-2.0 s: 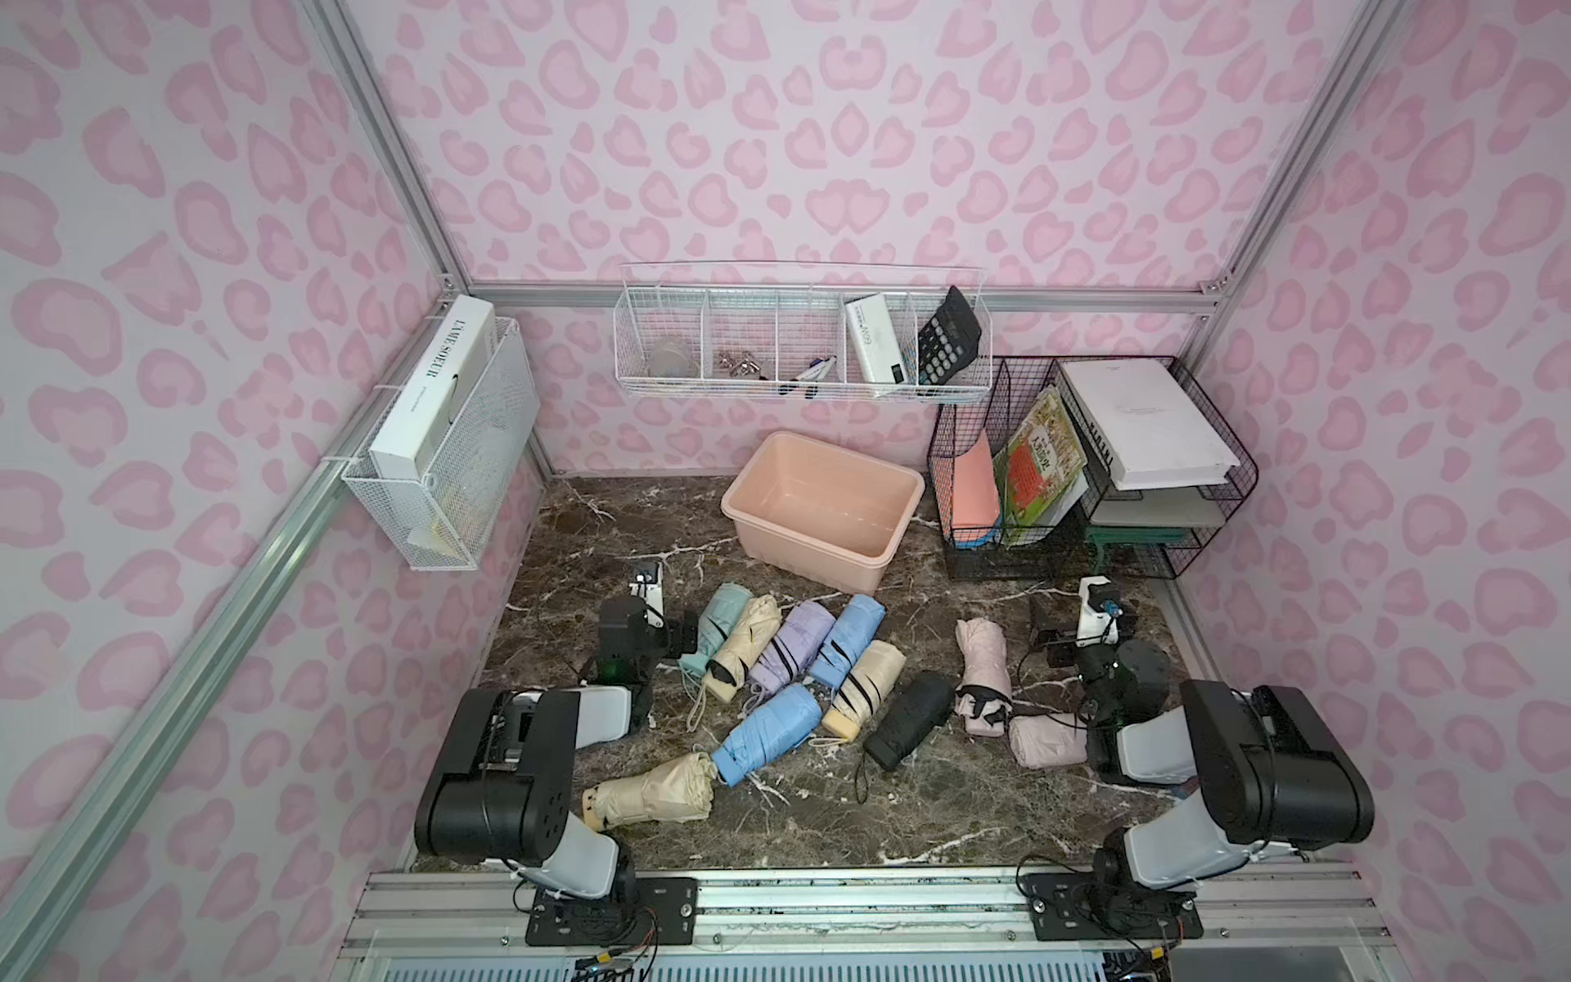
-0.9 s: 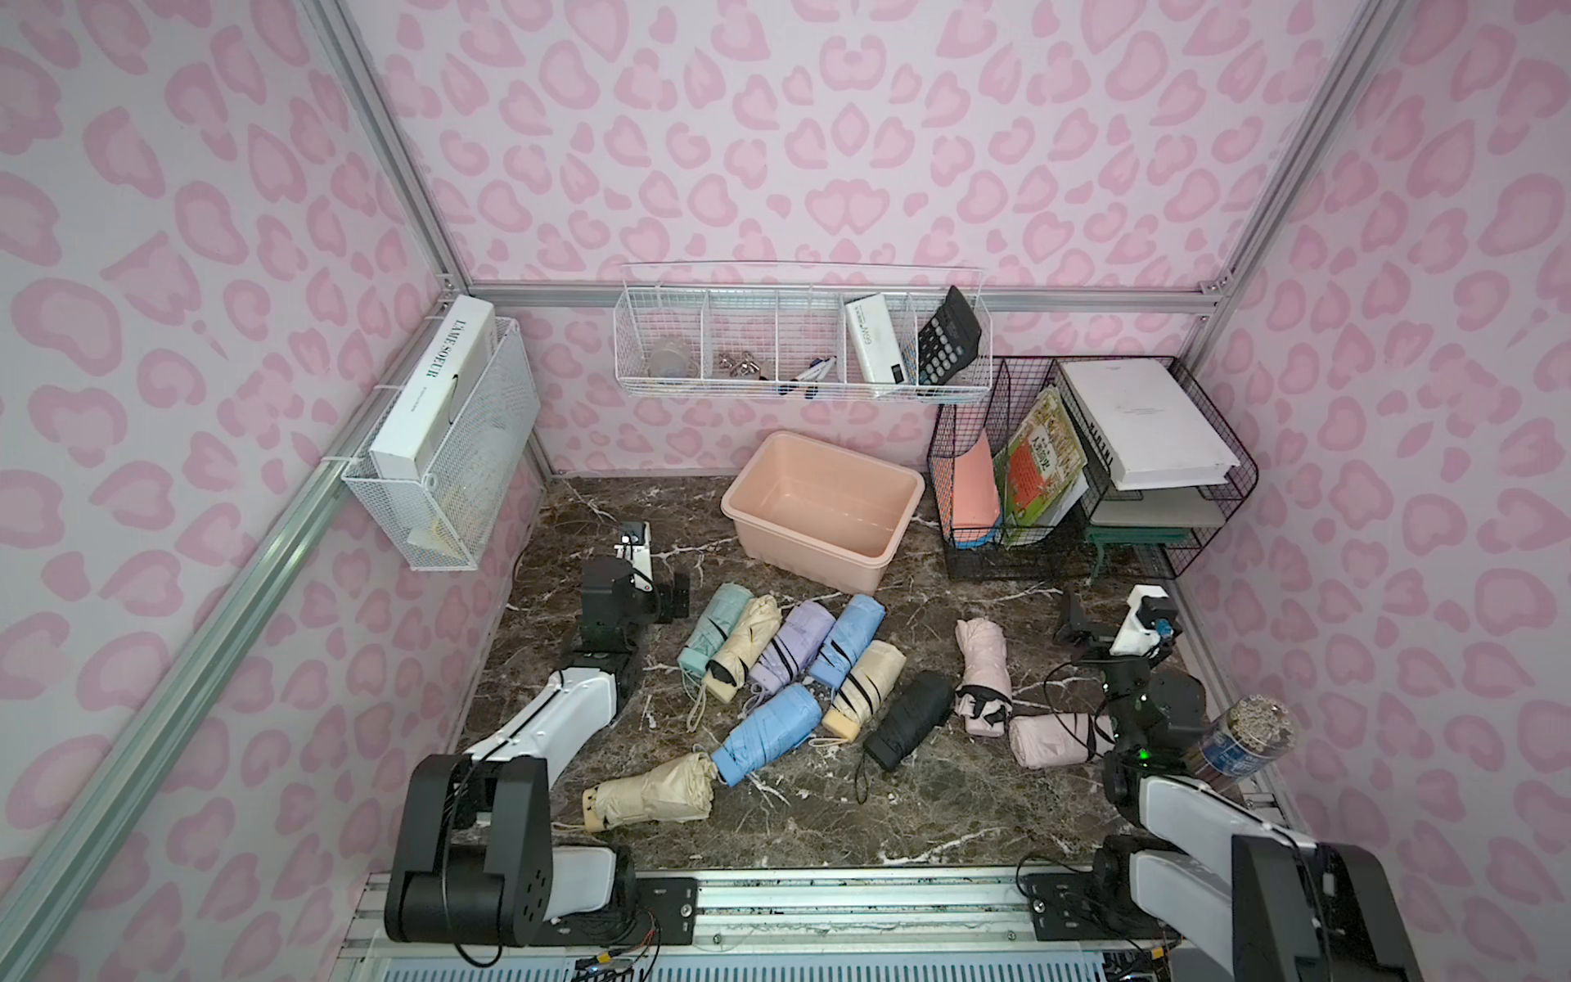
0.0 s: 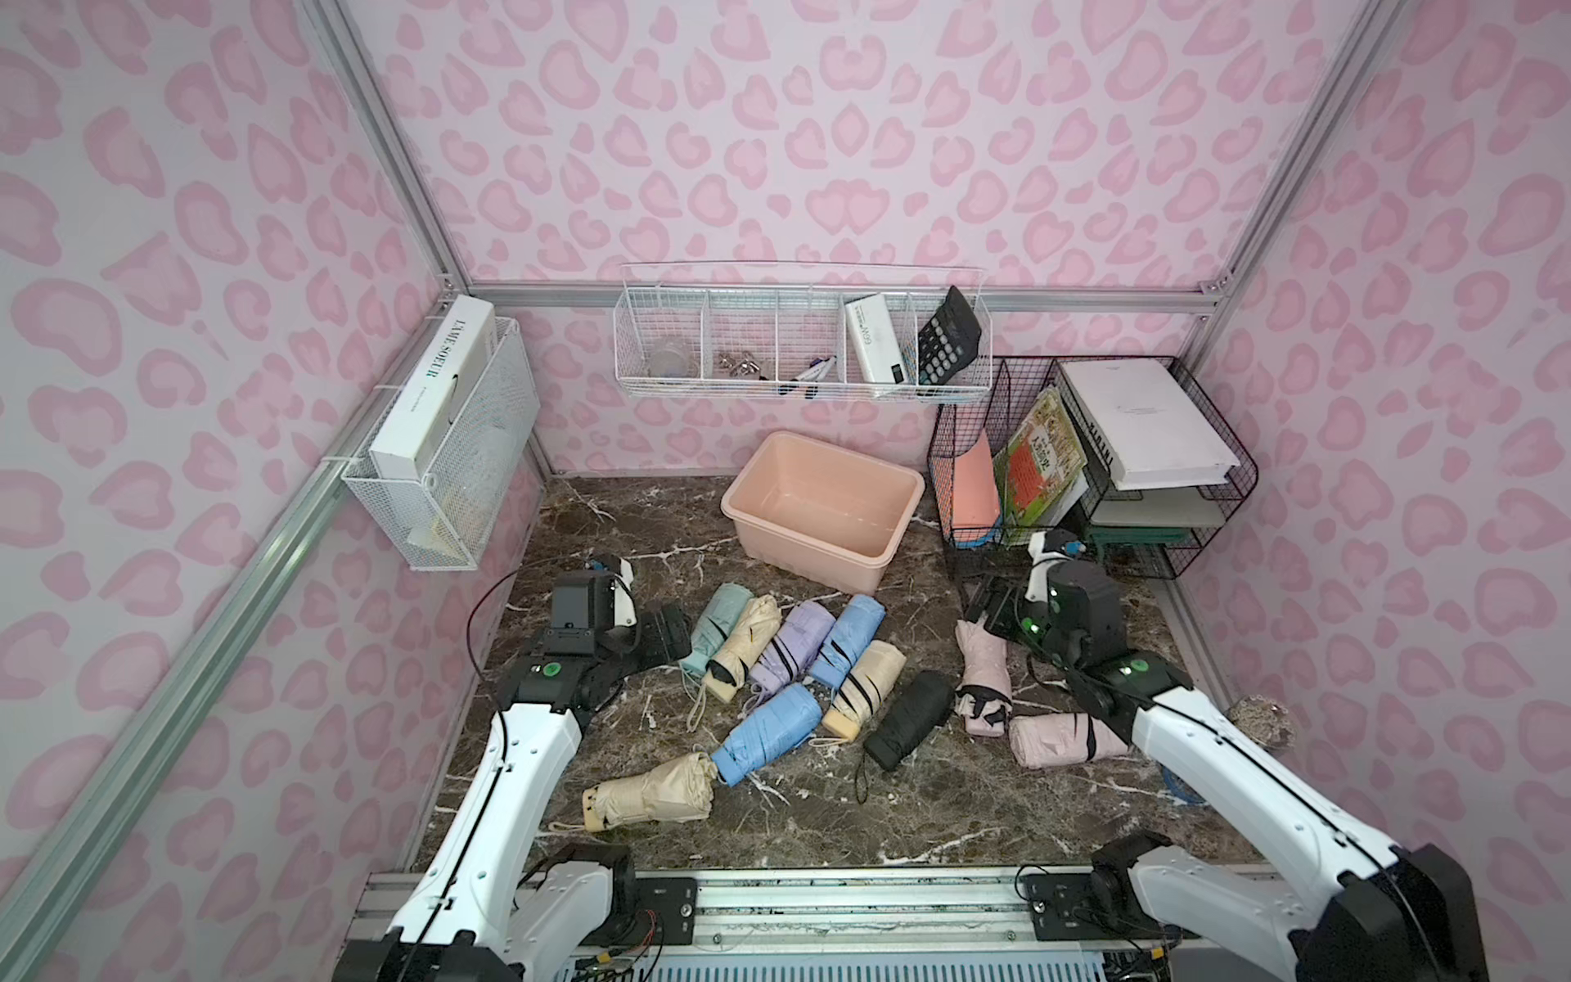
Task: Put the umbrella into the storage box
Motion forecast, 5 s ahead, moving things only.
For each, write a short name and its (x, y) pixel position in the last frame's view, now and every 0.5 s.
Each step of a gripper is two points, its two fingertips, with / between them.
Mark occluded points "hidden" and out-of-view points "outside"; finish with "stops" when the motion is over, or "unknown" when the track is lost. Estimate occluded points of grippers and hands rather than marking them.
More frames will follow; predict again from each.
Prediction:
robot's left gripper: (636, 640)/(690, 622) (635, 671)/(688, 646) (631, 676)/(684, 649) (630, 670)/(683, 644) (628, 683)/(682, 654) (578, 714)/(631, 668) (520, 738)/(570, 683) (498, 758)/(548, 701) (485, 774)/(535, 716) stops
robot's right gripper: (959, 580)/(1005, 598) (884, 512)/(925, 526) (884, 513)/(908, 519) (895, 527)/(906, 529) (894, 551)/(923, 553) (841, 531)/(897, 510) (745, 746)/(750, 672) (683, 820)/(670, 744) (649, 824)/(641, 753) (659, 824)/(656, 759) (655, 808)/(655, 779)

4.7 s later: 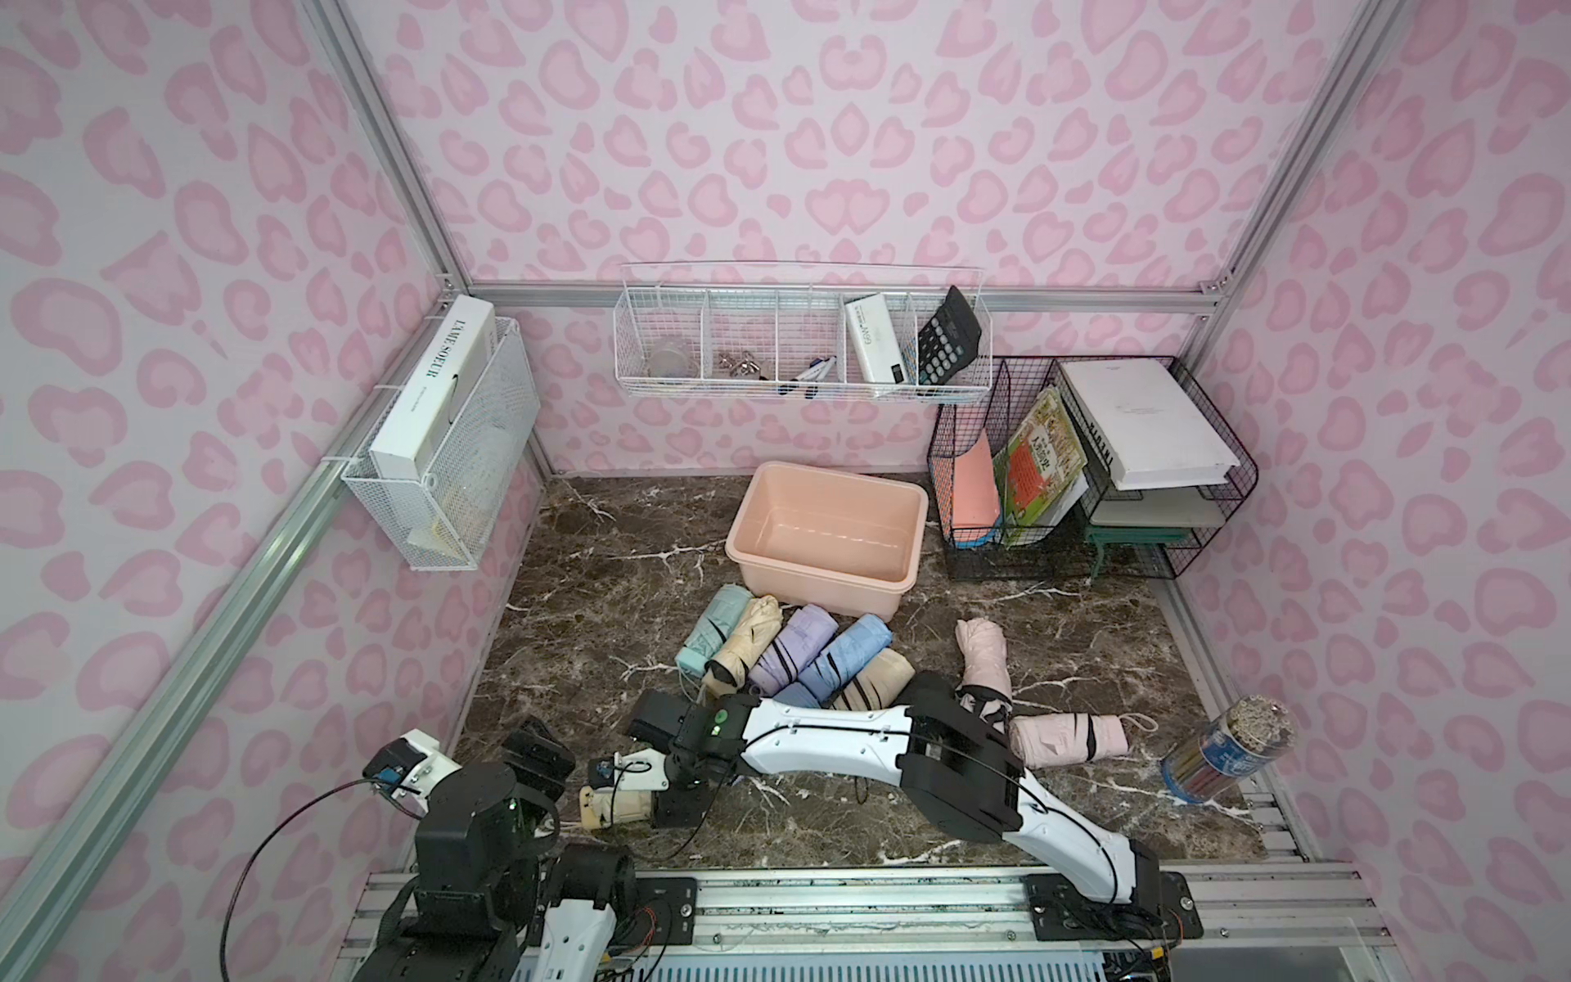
loosely folded beige umbrella: (648, 793) (653, 766) (658, 740) (699, 675) (727, 619) (731, 605) (734, 599) (739, 592) (736, 583) (738, 567) (749, 550)
robot's left gripper: (489, 776)/(537, 718) (494, 773)/(542, 715) (488, 766)/(535, 708) (514, 699)/(571, 650) (632, 632)/(683, 603) (695, 595)/(736, 580) (724, 567)/(749, 565) (738, 564)/(743, 564) (724, 552)/(736, 550) (731, 536)/(746, 533) (750, 512)/(765, 510)
robot's right gripper: (658, 820)/(657, 762) (657, 800)/(656, 784) (658, 775)/(659, 760) (703, 696)/(709, 686) (719, 627)/(725, 622) (713, 635)/(714, 629) (730, 614)/(727, 610) (729, 608)/(725, 605) (797, 569)/(808, 562) (878, 533)/(918, 538) (903, 531)/(930, 536)

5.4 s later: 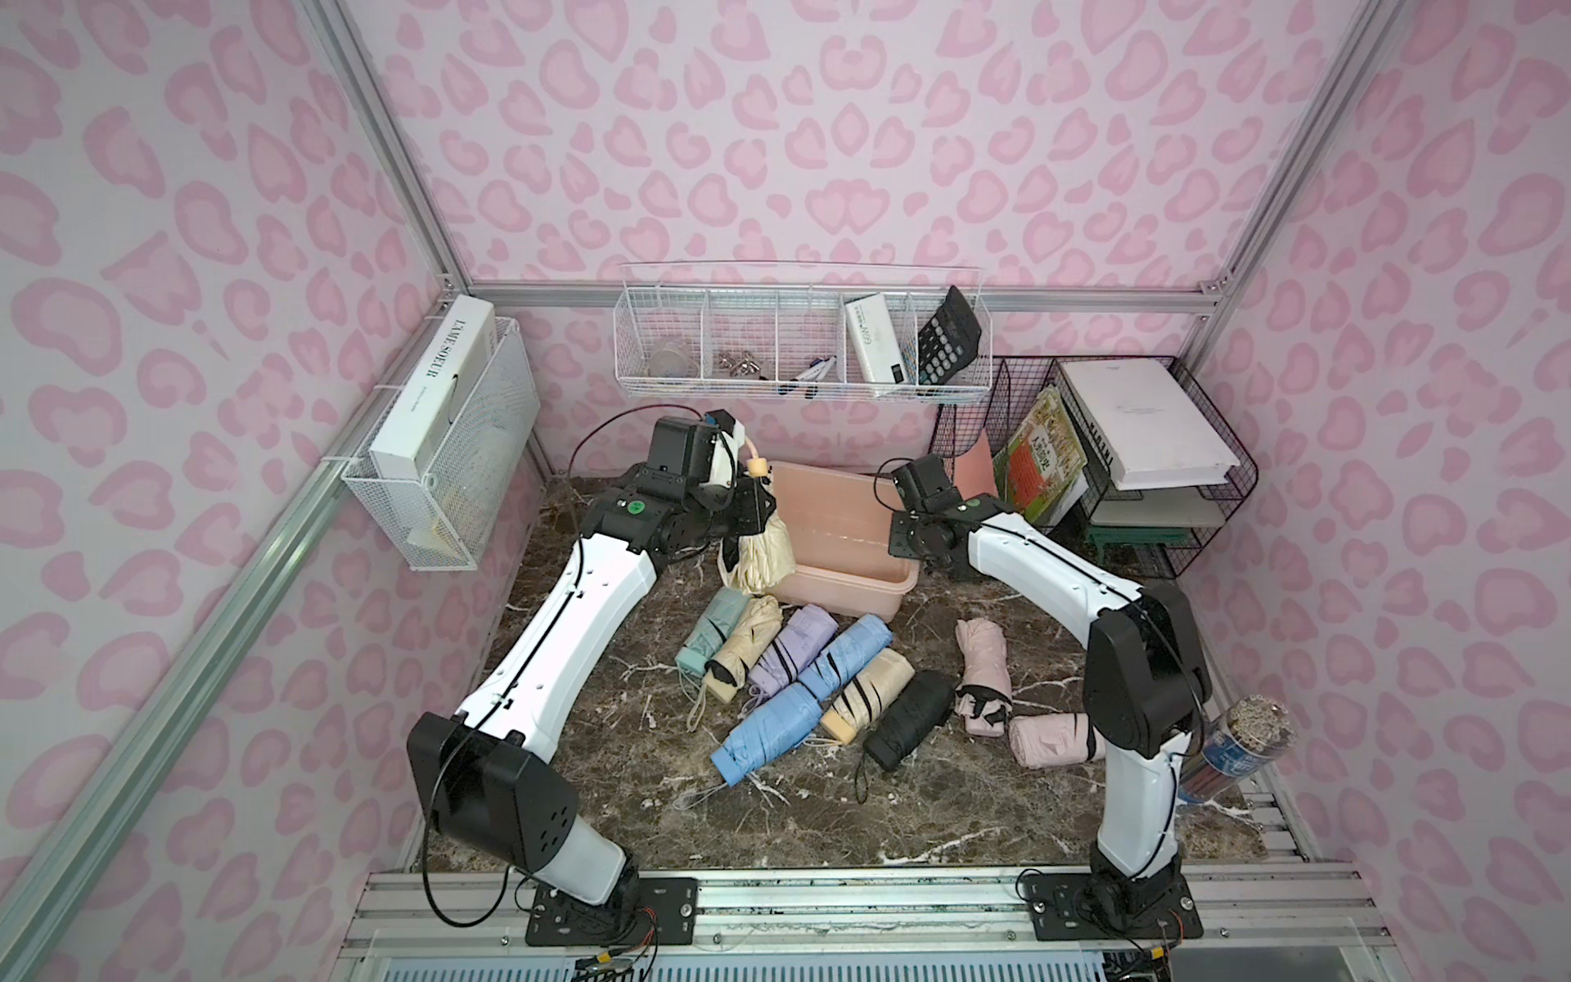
pink storage box: (827, 535) (837, 552) (830, 572) (826, 586) (823, 595) stops
loosely folded beige umbrella: (758, 538) (776, 545) (783, 560) (783, 585) (779, 601) stops
light blue umbrella: (766, 734) (766, 736) (754, 759) (749, 771) (745, 781) stops
beige umbrella with black strap: (741, 646) (739, 655) (722, 687) (714, 699) stops
lavender umbrella: (790, 651) (790, 663) (781, 692) (777, 705) stops
blue umbrella with dark stripe: (844, 658) (849, 668) (844, 695) (844, 707) stops
cream umbrella with black stripes: (867, 695) (871, 705) (874, 732) (874, 744) stops
black umbrella: (911, 717) (916, 724) (928, 744) stops
robot's left gripper: (759, 504)/(775, 503) (778, 514)/(794, 513) (792, 530)/(808, 530) (792, 563)/(808, 565) (790, 576)/(806, 578) (775, 594)/(790, 597) (762, 596)/(786, 600) (748, 591)/(781, 595) (741, 587)/(800, 592) (732, 563)/(787, 563) (680, 579)/(740, 571)
robot's right gripper: (910, 537)/(918, 538) (922, 550)/(926, 550) (913, 569)/(917, 569) (906, 582)/(910, 582) (896, 596)/(920, 594) (922, 567)/(958, 570) (939, 556)/(977, 561) (938, 562)/(976, 567) (937, 568)/(975, 572) (902, 582)/(936, 578) (818, 695)/(834, 653)

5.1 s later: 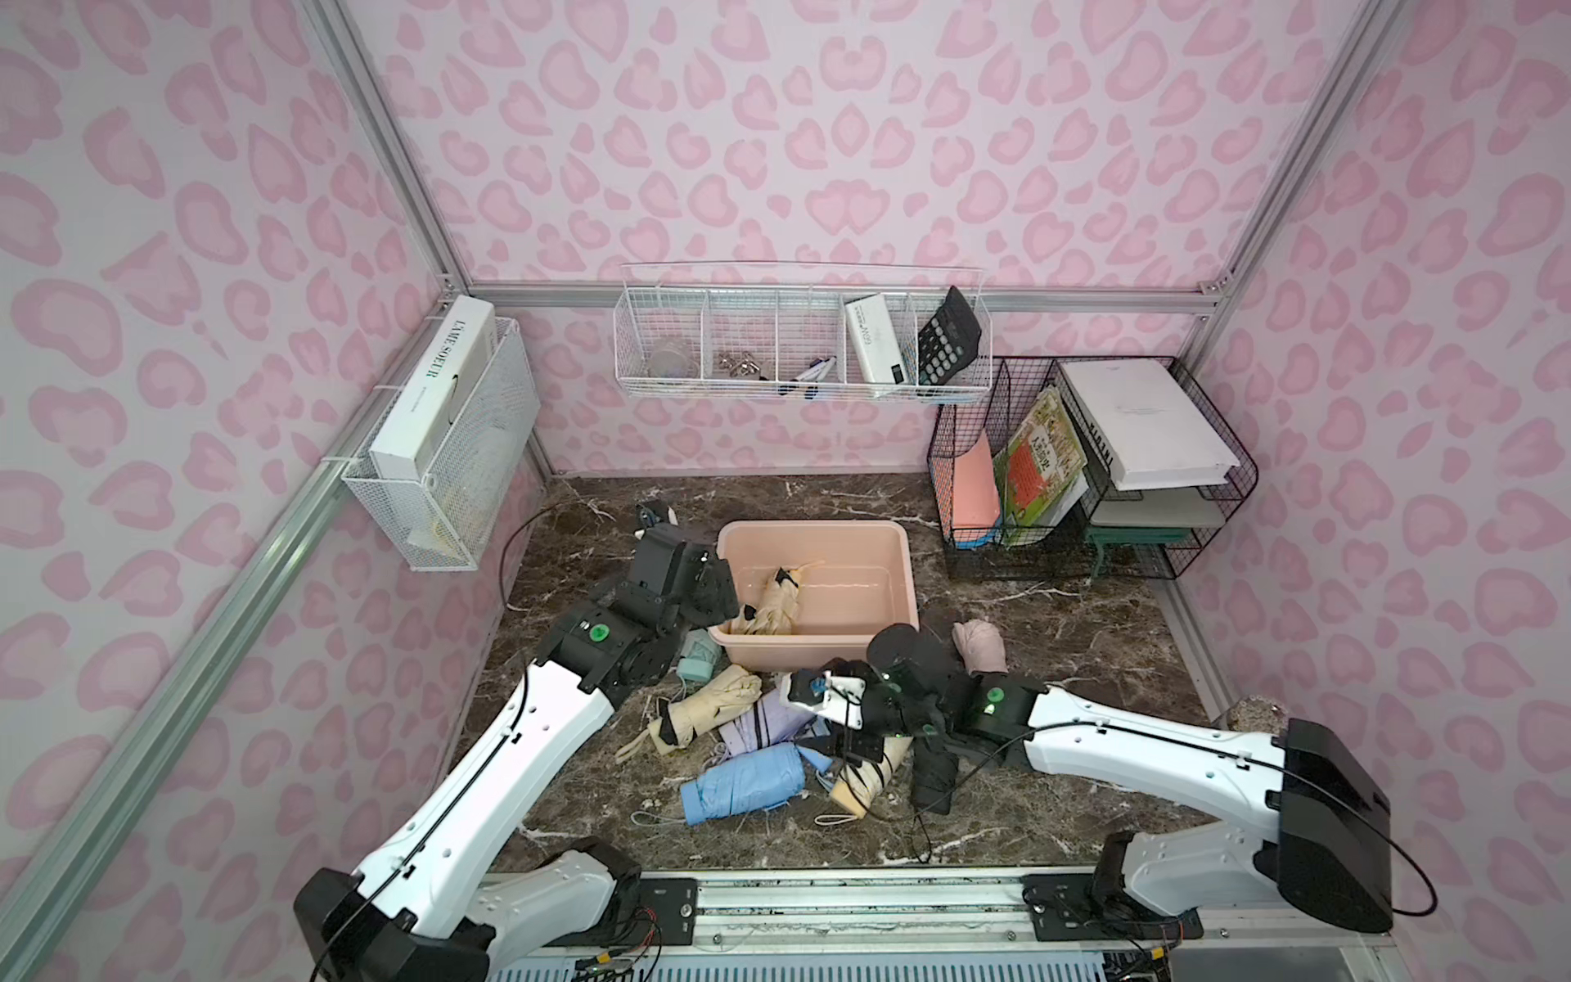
light blue umbrella: (744, 783) (744, 783) (744, 786) (744, 792) (745, 798) (748, 800) (758, 791) (775, 740) (809, 655) (830, 586) (826, 578)
robot's left gripper: (661, 589)/(722, 576) (607, 626)/(669, 600) (596, 645)/(657, 614) (591, 651)/(652, 618) (590, 651)/(651, 618) (586, 652)/(647, 619) (583, 655)/(644, 621) (587, 641)/(649, 610) (646, 601)/(707, 584) (688, 594)/(734, 590) (701, 599)/(735, 596)
robot's right gripper: (799, 741)/(805, 688) (768, 808)/(755, 754) (756, 813)/(743, 758) (758, 822)/(744, 773) (751, 826)/(738, 780) (748, 816)/(741, 791) (764, 814)/(758, 789) (763, 769)/(763, 742) (798, 675)/(810, 655) (817, 578)/(834, 577) (806, 569)/(824, 572)

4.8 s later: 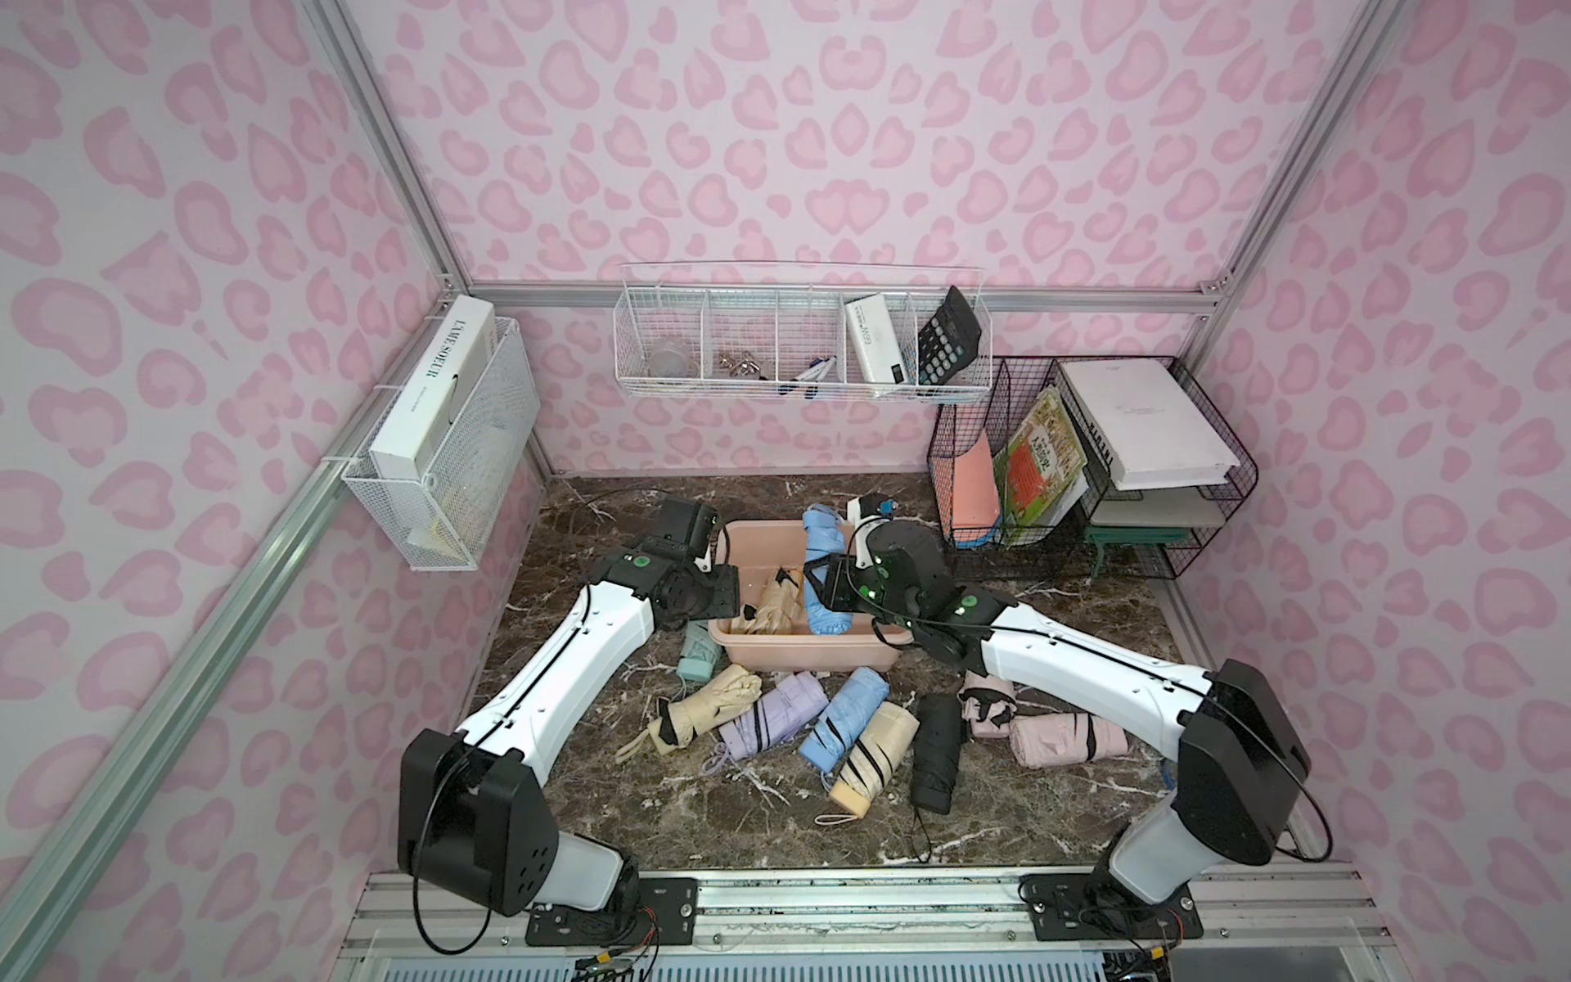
light blue umbrella: (827, 572) (825, 584) (820, 591) stops
robot's left gripper: (694, 599)/(735, 595) (706, 604)/(734, 602) (712, 607)/(730, 606) (712, 608)/(729, 607) (695, 598)/(735, 594) (653, 578)/(706, 564) (586, 685)/(631, 646) (628, 758)/(661, 697) (678, 753)/(692, 686) (696, 740)/(699, 684) (701, 736)/(701, 694)
robot's right gripper: (806, 567)/(824, 569) (807, 581)/(826, 584) (805, 589)/(823, 590) (797, 593)/(826, 594) (796, 576)/(841, 576) (798, 589)/(843, 572) (830, 622)/(872, 598) (843, 634)/(885, 609) stops

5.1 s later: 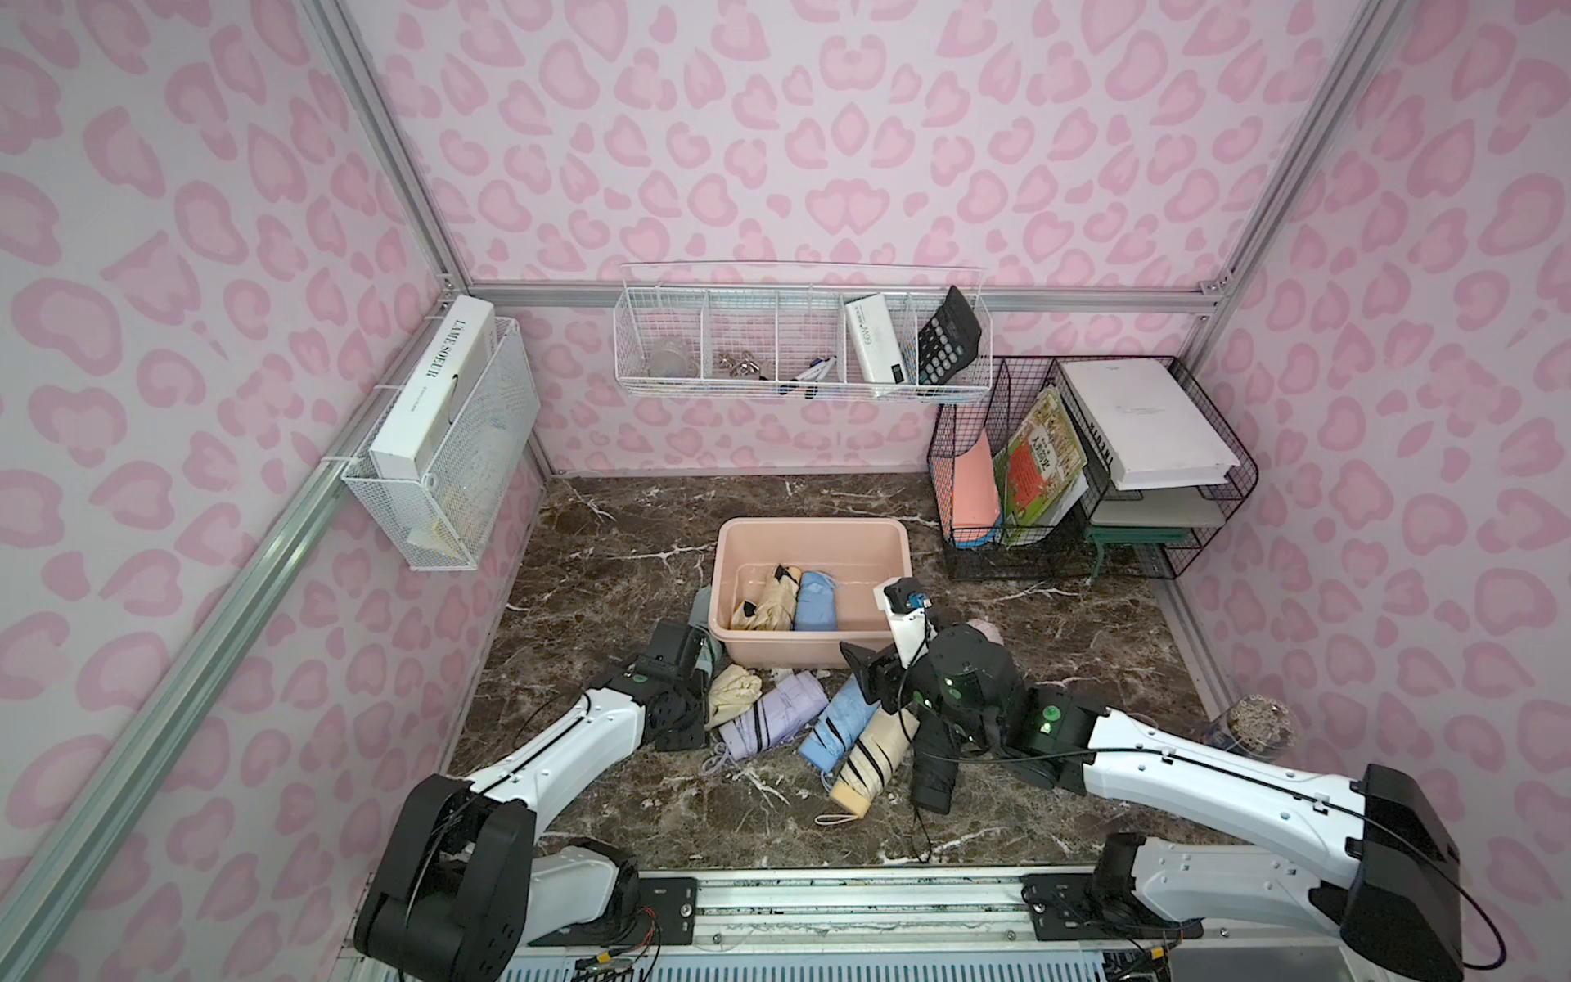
beige umbrella with black strap: (707, 707) (704, 709) (668, 697) (696, 628) (783, 582) (821, 583) (844, 594) stops
robot's left gripper: (702, 733)/(701, 696) (698, 722)/(697, 708) (646, 701)/(650, 685) (664, 606)/(678, 597) (782, 555)/(797, 555) (822, 566)/(836, 570) (841, 579)/(855, 581) (847, 596)/(863, 598) (823, 584)/(866, 592) (815, 576)/(860, 582) (748, 573)/(796, 566)
robot's right gripper: (842, 645)/(884, 620) (840, 648)/(882, 622) (834, 645)/(876, 620) (841, 593)/(883, 574) (902, 574)/(944, 567) (936, 557)/(976, 556) (947, 552)/(986, 554) (949, 547)/(988, 550) (949, 544)/(988, 548) (936, 544)/(975, 540) (852, 636)/(873, 590)

